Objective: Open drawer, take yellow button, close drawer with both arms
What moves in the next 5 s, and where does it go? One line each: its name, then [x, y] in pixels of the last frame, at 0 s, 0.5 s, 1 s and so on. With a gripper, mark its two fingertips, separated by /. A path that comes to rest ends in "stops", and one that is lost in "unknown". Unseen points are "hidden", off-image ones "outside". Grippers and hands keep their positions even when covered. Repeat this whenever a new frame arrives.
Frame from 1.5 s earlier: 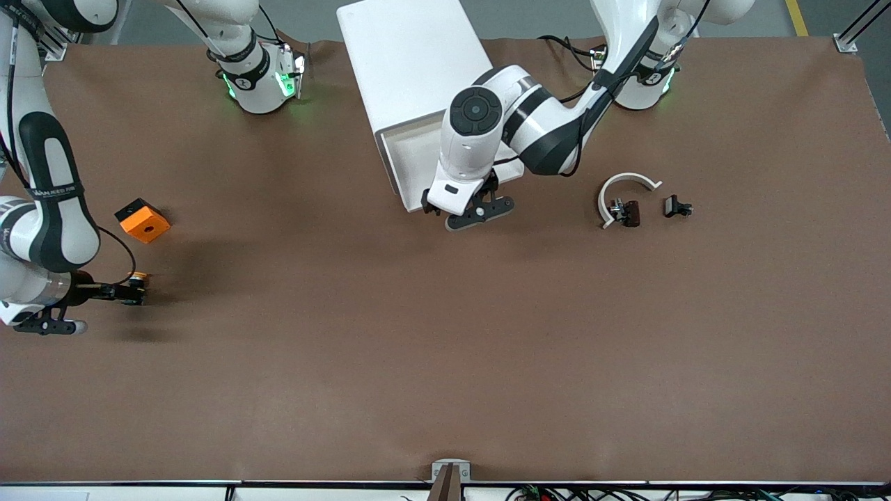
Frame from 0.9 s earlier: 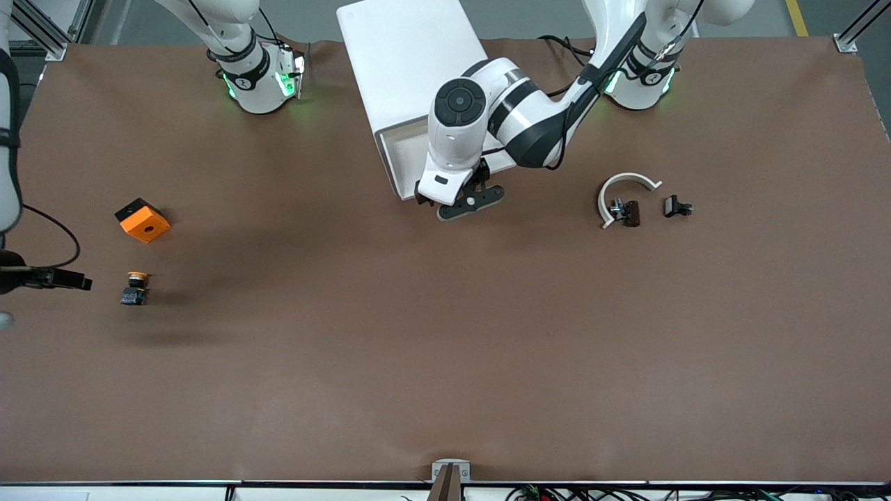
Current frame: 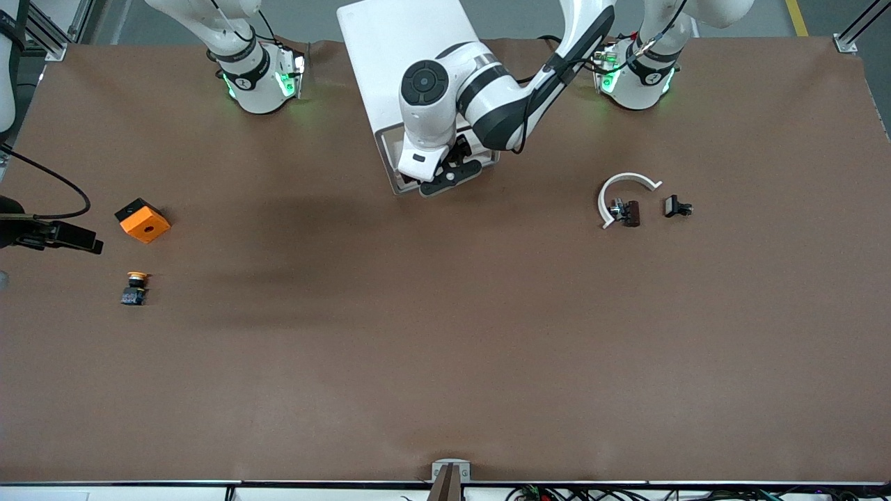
white cabinet drawer: [434, 107] [430, 95] [426, 84] stops
robot's left gripper: [418, 179]/[453, 164] [414, 167]/[449, 151] [409, 154]/[444, 139] [409, 154]/[444, 139] [416, 172]/[450, 155] [452, 220]/[488, 205] [505, 259]/[543, 247] [610, 270]/[651, 265] [707, 244]/[751, 245] [734, 221]/[784, 221] [771, 199]/[828, 200]
robot's right gripper: [44, 244]/[97, 248] [35, 242]/[89, 244] [27, 210]/[85, 210] [33, 179]/[88, 181] [1, 150]/[63, 155] [7, 147]/[68, 153] [12, 151]/[71, 156] stops

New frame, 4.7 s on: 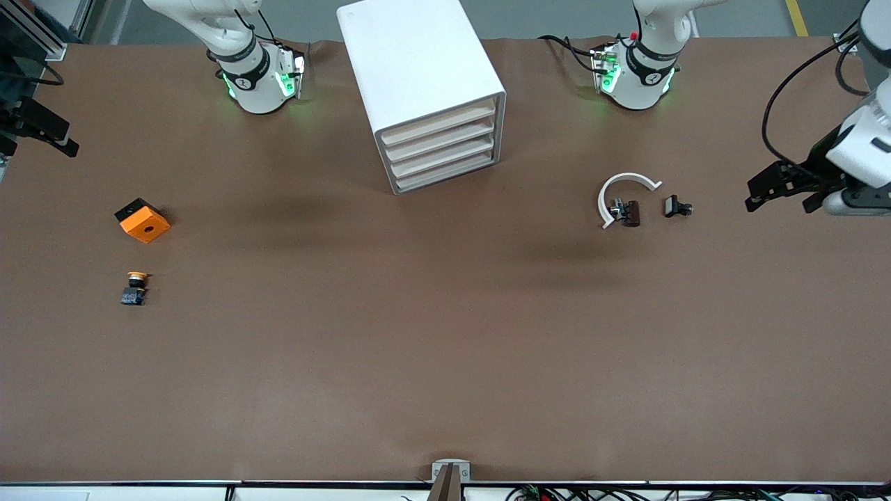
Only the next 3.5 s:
robot's left gripper: [748, 209]/[801, 210] [779, 189]/[838, 190] [784, 177]/[845, 179] [782, 178]/[841, 181] [781, 180]/[839, 181] [764, 182]/[822, 182] stops

